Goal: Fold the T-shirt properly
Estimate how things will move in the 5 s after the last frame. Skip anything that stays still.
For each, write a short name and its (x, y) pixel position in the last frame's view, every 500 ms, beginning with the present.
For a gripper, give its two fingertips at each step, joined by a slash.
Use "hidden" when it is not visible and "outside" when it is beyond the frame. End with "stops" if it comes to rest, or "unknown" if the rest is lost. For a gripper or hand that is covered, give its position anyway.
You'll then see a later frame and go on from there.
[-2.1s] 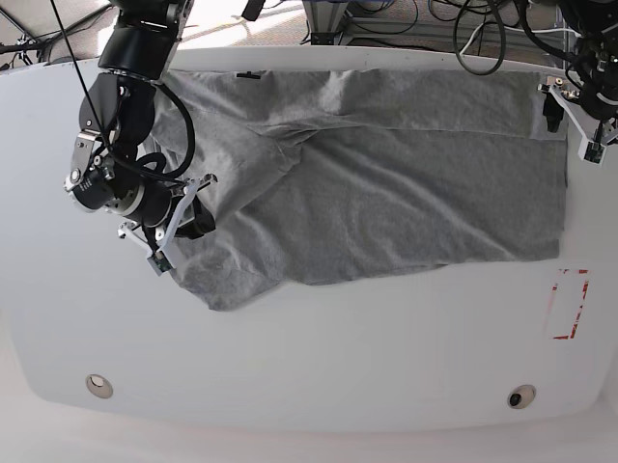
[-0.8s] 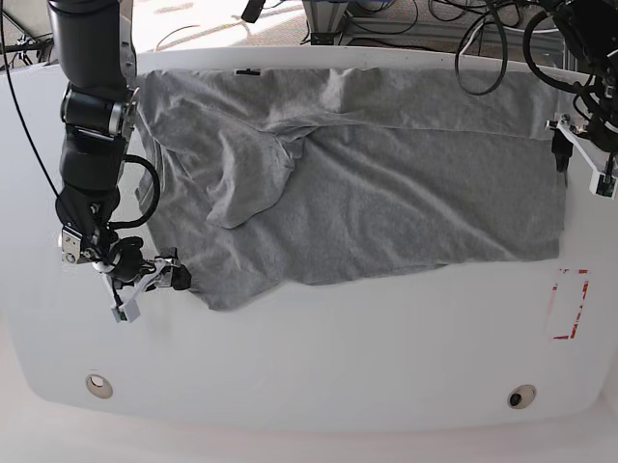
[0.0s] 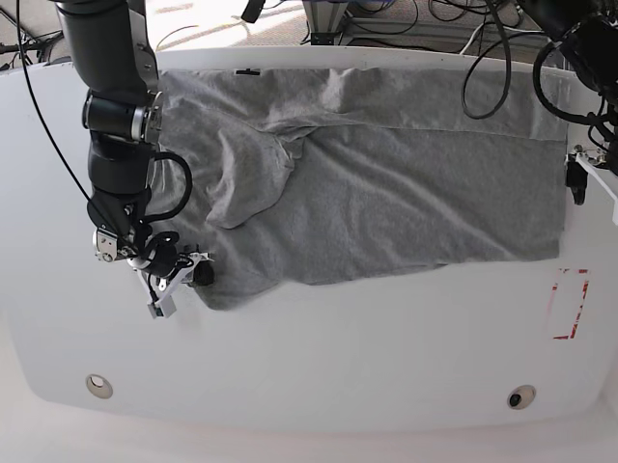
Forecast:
grey T-shirt: (344, 176) (344, 176) (344, 176) (344, 176) (344, 177) (343, 183) (342, 183) (341, 161) (337, 142) (334, 133) (334, 133)
robot's left gripper: outside/(583, 207) outside/(575, 239) (581, 241)/(540, 252) (562, 244)/(538, 252) (542, 247)/(540, 247) (558, 269)/(557, 270) (567, 257)/(565, 257) (566, 216)/(565, 216) (561, 178)/(560, 177) (582, 173)/(545, 163) (590, 189)/(552, 177)
robot's right gripper: (210, 285)/(200, 285) (206, 283)/(205, 283) (206, 282)/(205, 282) (205, 282)/(204, 282) (205, 282)/(205, 282) (189, 298)/(188, 298) (155, 286)/(154, 287) (142, 229)/(141, 230) (147, 165)/(144, 166) (169, 169)/(132, 177) (221, 194)/(185, 210)

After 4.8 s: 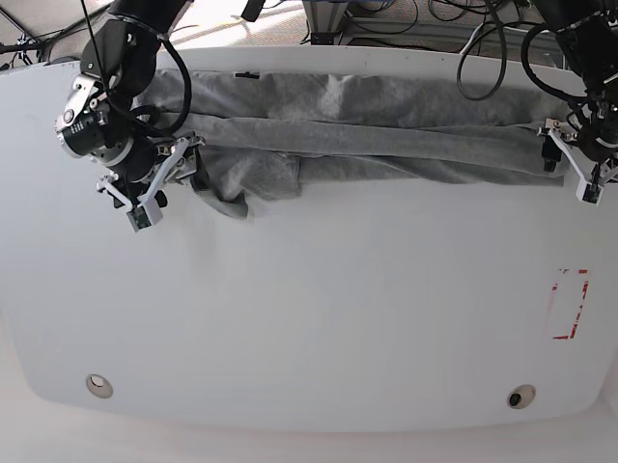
grey T-shirt: (334, 133) (334, 133) (334, 133) (334, 132) (332, 128) (330, 125) (328, 123) (328, 123) (332, 128) (333, 129) (322, 130)
robot's left gripper: (589, 187)/(551, 175) (589, 188)/(551, 176) (589, 187)/(551, 175) (589, 187)/(551, 175) (586, 180)/(548, 169) (585, 179)/(548, 168) (584, 200)/(546, 189) (603, 190)/(568, 191) (582, 167)/(546, 168) (568, 150)/(534, 153) (533, 153)/(530, 153)
robot's right gripper: (199, 191)/(162, 203) (243, 202)/(209, 219) (229, 212)/(228, 212) (188, 211)/(187, 211) (182, 165)/(181, 165) (158, 127)/(152, 128) (152, 131)/(122, 137) (204, 137)/(199, 140) (216, 149)/(208, 152) stops

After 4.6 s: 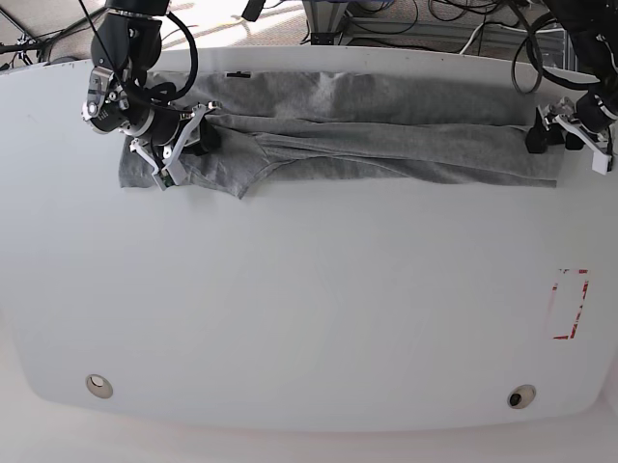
grey T-shirt: (333, 129) (319, 130) (304, 131) (282, 132) (273, 133) (273, 135) (273, 136) (272, 136) (269, 137) (268, 139) (268, 144)
robot's left gripper: (568, 151)/(535, 154) (533, 153)/(530, 152) (477, 170)/(473, 167) (367, 166)/(364, 162) (348, 163)/(338, 150) (314, 211)/(288, 173) (404, 187)/(380, 159) (405, 143)/(397, 135) (400, 143)/(395, 138) (410, 148)/(404, 143) (411, 154)/(405, 150)
robot's right gripper: (214, 149)/(206, 152) (214, 150)/(205, 153) (214, 150)/(205, 153) (214, 150)/(205, 153) (213, 152)/(205, 155) (212, 158)/(204, 161) (206, 175)/(197, 179) (152, 190)/(113, 194) (111, 153)/(86, 143) (181, 148)/(153, 145) (188, 153)/(182, 153)

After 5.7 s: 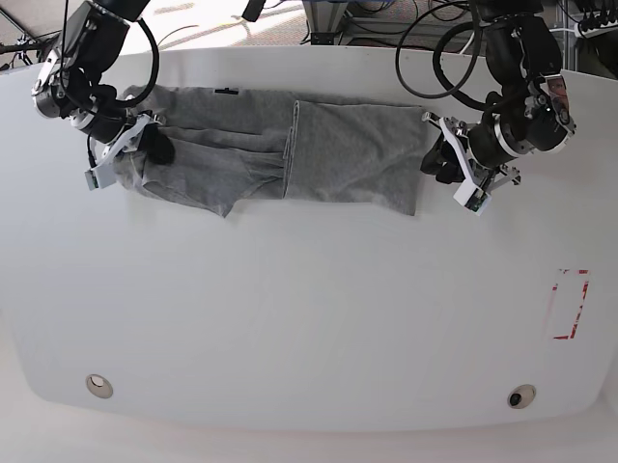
grey T-shirt: (268, 150) (260, 156) (272, 156) (286, 155) (293, 154) (295, 151) (295, 150) (296, 146) (304, 155) (330, 181) (361, 195)
robot's left gripper: (436, 182)/(424, 174) (403, 179)/(392, 174) (383, 170)/(373, 165) (377, 167)/(366, 161) (378, 167)/(368, 162) (422, 189)/(411, 186) (420, 204)/(409, 196) (351, 165)/(342, 154) (360, 176)/(350, 167) (378, 249)/(368, 240) (440, 293)/(428, 284)
robot's right gripper: (167, 163)/(164, 164) (175, 167)/(171, 169) (219, 168)/(215, 170) (290, 164)/(286, 167) (335, 139)/(295, 171) (307, 138)/(274, 169) (253, 178)/(243, 185) (241, 211)/(237, 213) (248, 196)/(244, 198) (277, 160)/(273, 162) (350, 156)/(346, 158)

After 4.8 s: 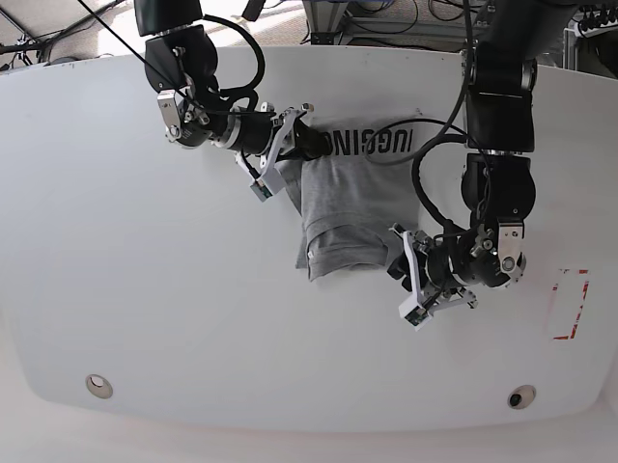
grey T-shirt: (354, 194) (372, 196) (372, 196) (431, 212) (495, 194) (559, 175) (610, 160) stops
robot's left gripper: (403, 285)/(393, 276) (423, 265)/(402, 249) (388, 244)/(348, 227) (453, 223)/(417, 215) (597, 197)/(565, 188) outside/(610, 183) (595, 251)/(556, 235) (499, 214)/(478, 205) (485, 121)/(465, 115) outside outside
robot's right gripper: (322, 158)/(318, 160) (333, 163)/(329, 165) (263, 180)/(260, 181) (219, 182)/(215, 184) (212, 177)/(208, 179) (215, 177)/(211, 178) (206, 181)/(201, 183) (177, 166)/(172, 167) (179, 83)/(174, 84) (186, 9)/(182, 9) outside

